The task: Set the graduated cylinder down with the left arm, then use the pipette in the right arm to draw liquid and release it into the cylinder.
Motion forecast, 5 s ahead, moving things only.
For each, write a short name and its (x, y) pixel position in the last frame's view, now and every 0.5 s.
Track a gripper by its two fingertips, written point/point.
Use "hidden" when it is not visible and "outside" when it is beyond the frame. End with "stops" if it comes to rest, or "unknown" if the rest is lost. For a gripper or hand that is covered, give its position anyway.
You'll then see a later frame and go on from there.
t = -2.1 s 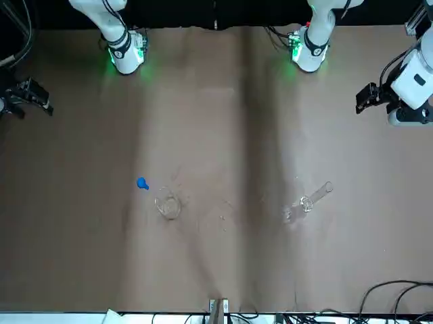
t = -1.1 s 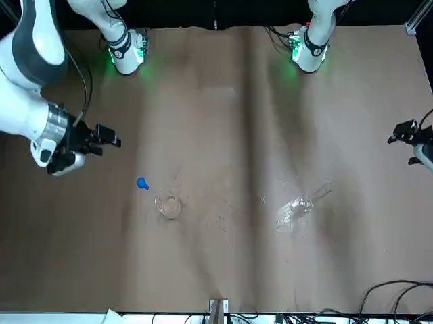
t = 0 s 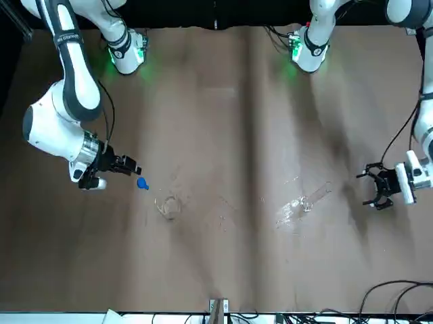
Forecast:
clear glass graduated cylinder: (316, 196) (316, 196) (316, 196) (316, 196) (316, 196) (316, 196) (316, 196) (315, 196) (315, 196) (308, 194) (285, 191)
left gripper: (141, 169)/(139, 174) (145, 176)/(143, 181) (145, 178)/(143, 182) (146, 178)/(144, 183) stops
right gripper: (357, 177)/(363, 204) (334, 181)/(338, 208) (325, 184)/(329, 213) (315, 185)/(319, 211) (307, 187)/(312, 212) (306, 190)/(310, 210) (306, 195)/(310, 208) (306, 195)/(309, 207) (306, 196)/(309, 207) (299, 195)/(301, 205) (277, 189)/(277, 200)

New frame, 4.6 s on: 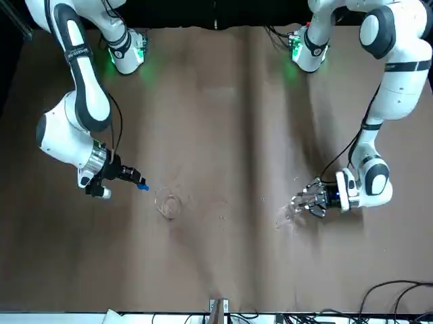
clear glass graduated cylinder: (306, 194) (278, 190) (247, 183) (228, 178) stops
glass pipette with blue bulb: (150, 190) (149, 190) (148, 190) (148, 188) (148, 186) (148, 183) (145, 183) stops
left gripper: (145, 180)/(143, 184) (144, 181)/(142, 186) (144, 180)/(142, 185) (143, 178)/(141, 184) (143, 176)/(141, 181) (143, 173)/(141, 179) (140, 172)/(138, 178) stops
right gripper: (297, 194)/(299, 205) (270, 187)/(270, 198) (242, 178)/(240, 190) (225, 172)/(223, 184) (224, 171)/(223, 186) (234, 173)/(233, 200) (261, 186)/(262, 214) (290, 181)/(291, 210) (307, 164)/(314, 193) (325, 146)/(334, 167) (342, 129)/(345, 138)

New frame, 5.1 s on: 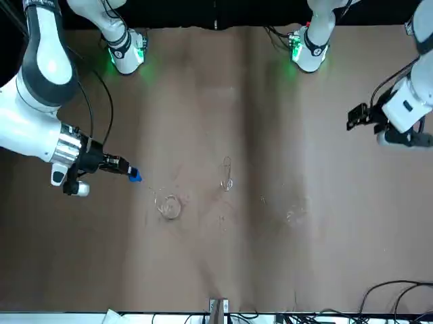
glass pipette with blue bulb: (143, 181) (144, 177) (146, 172) (153, 163) (166, 154) (178, 143) (189, 139) (199, 137) (203, 137) stops
left gripper: (137, 170)/(135, 176) (139, 167)/(137, 173) (140, 161)/(138, 168) (147, 153)/(145, 159) (160, 142)/(158, 150) (172, 131)/(170, 139) (183, 126)/(180, 135) (193, 124)/(190, 132) (197, 123)/(195, 131) stops
right gripper: (347, 124)/(348, 130) (349, 111)/(350, 116) (350, 113)/(351, 118) (350, 124)/(352, 130) stops

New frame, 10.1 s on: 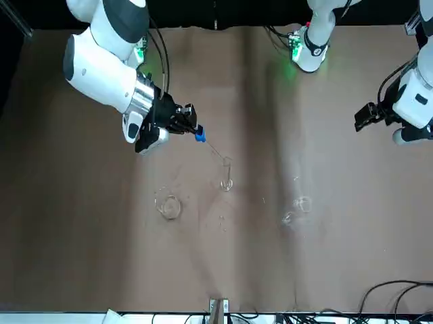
glass pipette with blue bulb: (206, 142) (205, 142) (204, 141) (202, 139) (201, 137) (193, 139) (164, 158) (150, 173) (151, 180) (153, 188) (153, 192)
left gripper: (203, 127)/(200, 134) (202, 127)/(199, 134) (200, 127)/(197, 134) (199, 124)/(196, 131) (198, 121)/(195, 129) (191, 124)/(188, 131) (162, 143)/(158, 151) (147, 159)/(144, 166) (148, 168)/(145, 174) (149, 176)/(147, 183) (152, 180)/(150, 186)

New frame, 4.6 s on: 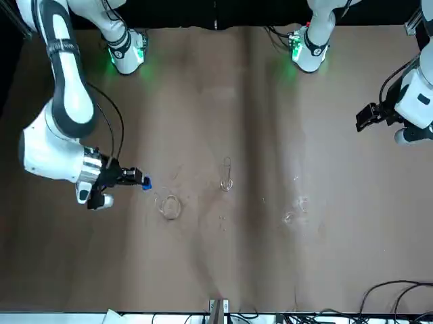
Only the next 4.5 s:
glass pipette with blue bulb: (153, 190) (153, 192) (154, 194) (154, 198) (154, 206) (156, 212) stops
left gripper: (150, 178)/(147, 184) (152, 181)/(150, 187) (155, 183)/(153, 189) (156, 185)/(155, 192) (152, 188)/(150, 194) (141, 184)/(140, 191) (112, 152)/(111, 158) (87, 118)/(86, 125) (79, 113)/(78, 120) (74, 110)/(74, 117)

